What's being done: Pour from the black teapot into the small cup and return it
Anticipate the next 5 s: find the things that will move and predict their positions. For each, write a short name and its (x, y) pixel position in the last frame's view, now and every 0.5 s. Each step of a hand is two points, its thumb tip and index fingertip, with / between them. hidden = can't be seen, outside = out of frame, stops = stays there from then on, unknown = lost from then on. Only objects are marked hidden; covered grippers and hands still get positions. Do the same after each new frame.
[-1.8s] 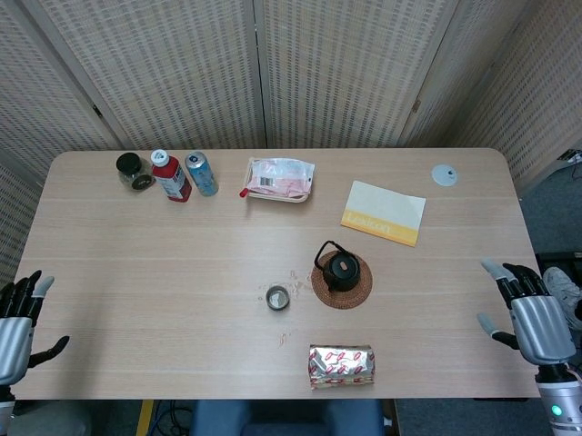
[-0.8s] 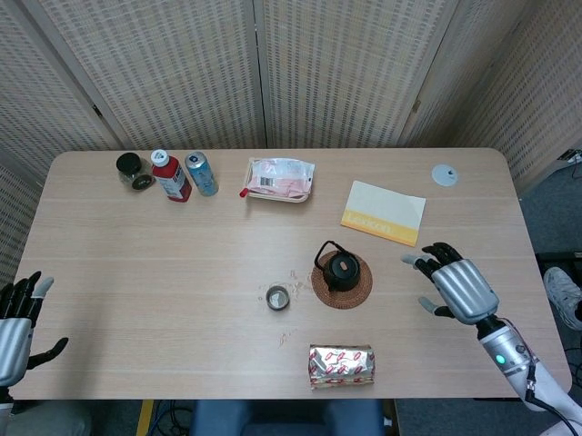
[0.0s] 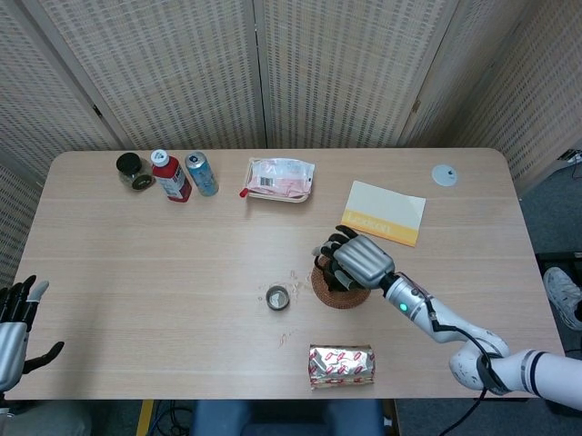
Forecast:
left robot hand: (62, 343)/(46, 282) (56, 347)/(39, 286) (54, 349)/(37, 288) (53, 348)/(37, 287) (51, 346)/(34, 286) (53, 347)/(35, 286) (59, 348)/(42, 287) (61, 348)/(45, 287) (59, 350)/(41, 289) (56, 350)/(38, 289) (51, 353)/(32, 292)
right robot hand: (336, 273)/(314, 252) (319, 262)/(298, 245) (316, 262)/(296, 247) (318, 265)/(301, 249) (333, 271)/(313, 254) (369, 284)/(346, 261) (398, 294)/(371, 255) (394, 297)/(365, 260) (387, 304)/(359, 267) (378, 307)/(355, 275) (370, 312)/(346, 281)

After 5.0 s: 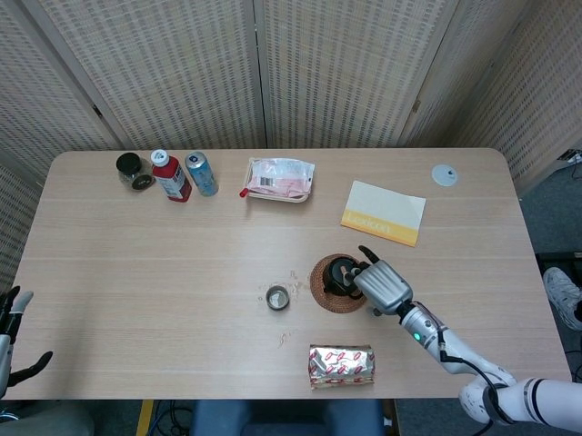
right robot hand: (370, 312)/(346, 281) (371, 314)/(349, 287) (373, 314)/(353, 292) (367, 321)/(354, 292) (367, 321)/(355, 294) (369, 324)/(359, 296) (372, 327)/(362, 298) (362, 321)/(356, 292) (352, 314)/(350, 286) (346, 306)/(350, 282) (336, 289)/(345, 274)

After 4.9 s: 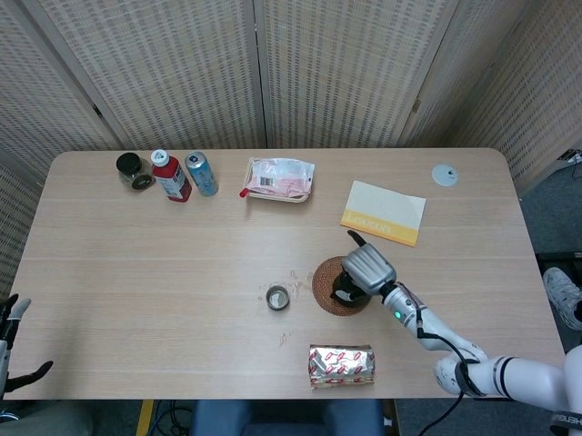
black teapot: (351, 287) (346, 278) (343, 273) (334, 271) (318, 271) (303, 271) (295, 267) (294, 264) stops
left robot hand: (52, 362)/(29, 300) (50, 362)/(27, 299) (49, 362)/(26, 299) (49, 363)/(24, 300) (45, 366)/(19, 304) (40, 372)/(12, 310) (37, 377)/(7, 316) (35, 382)/(3, 322) (32, 386)/(0, 326) (30, 387)/(0, 328) (28, 389)/(0, 329)
right robot hand: (337, 292)/(346, 275) (334, 276)/(343, 269) (331, 267)/(340, 264) (320, 266)/(327, 262) (302, 271)/(305, 264) (284, 276)/(284, 268) (276, 281)/(274, 271) (271, 286)/(266, 274) (267, 289)/(261, 276) stops

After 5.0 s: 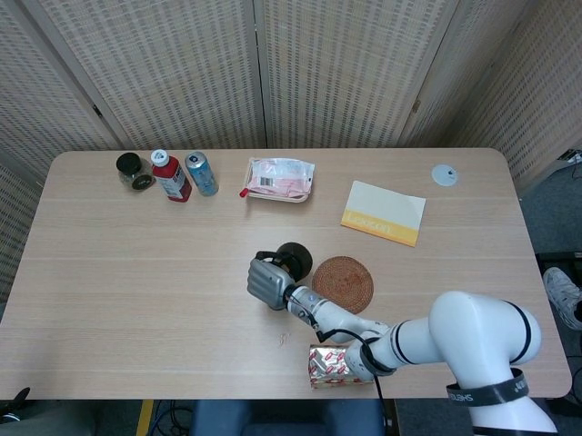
black teapot: (291, 262) (290, 262) (290, 263) (294, 265) (302, 267) (318, 272) (344, 278) (348, 281) stops
left robot hand: (28, 389)/(0, 329) (27, 389)/(0, 330) (25, 391)/(0, 331) (25, 391)/(0, 332) (27, 390)/(1, 330) (37, 384)/(7, 324) (49, 380)/(21, 319) stops
right robot hand: (267, 293)/(260, 280) (266, 295)/(259, 282) (266, 296)/(258, 284) (269, 294)/(262, 281) (277, 287)/(273, 275) (300, 274)/(302, 266) (329, 272)/(335, 266) (334, 279)/(341, 271) (336, 289)/(341, 274) (340, 299)/(342, 277) (341, 302)/(340, 279)

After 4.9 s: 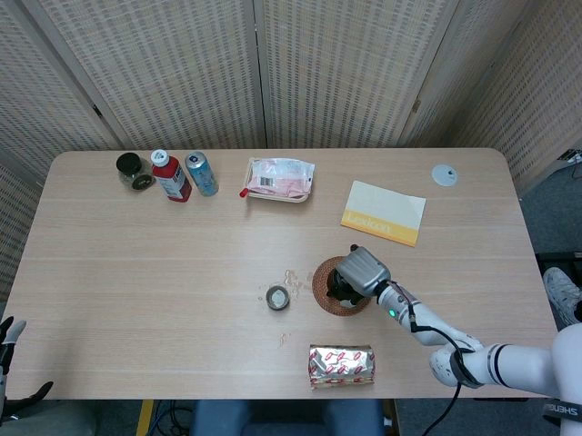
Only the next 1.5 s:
left robot hand: (52, 382)/(25, 322) (49, 382)/(22, 322) (53, 373)/(28, 312) (67, 365)/(47, 302)
right robot hand: (341, 302)/(341, 280) (341, 301)/(336, 275) (380, 284)/(376, 257) (441, 288)/(435, 252)

